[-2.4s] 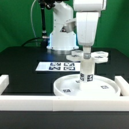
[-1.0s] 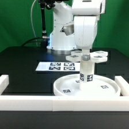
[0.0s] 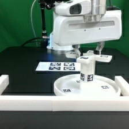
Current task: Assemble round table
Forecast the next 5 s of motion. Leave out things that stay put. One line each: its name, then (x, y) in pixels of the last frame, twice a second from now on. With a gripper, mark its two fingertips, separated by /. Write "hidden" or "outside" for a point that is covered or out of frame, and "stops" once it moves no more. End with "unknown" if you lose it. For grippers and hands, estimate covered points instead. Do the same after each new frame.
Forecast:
gripper: (82, 59)/(95, 57) (81, 58)/(96, 58) (81, 58)/(96, 58) (83, 57)/(93, 59) (86, 57)/(90, 60) (88, 57)/(89, 60) (89, 48)/(92, 50) (86, 49)/(99, 50) (84, 49)/(105, 49) (84, 49)/(107, 47) (86, 50)/(108, 47)

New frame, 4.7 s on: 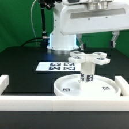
gripper: (87, 49)/(110, 47) (87, 50)/(107, 47) (86, 51)/(100, 48) (89, 52)/(95, 49) (91, 53)/(90, 50) (90, 58)/(89, 53) (88, 62)/(88, 57) (88, 61)/(88, 57) (85, 61)/(91, 58) (81, 60)/(95, 58) (80, 59)/(96, 59)

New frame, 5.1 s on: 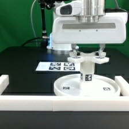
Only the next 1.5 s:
gripper: (80, 59)/(96, 59) (81, 58)/(94, 59) (85, 57)/(93, 60) (86, 57)/(91, 60)

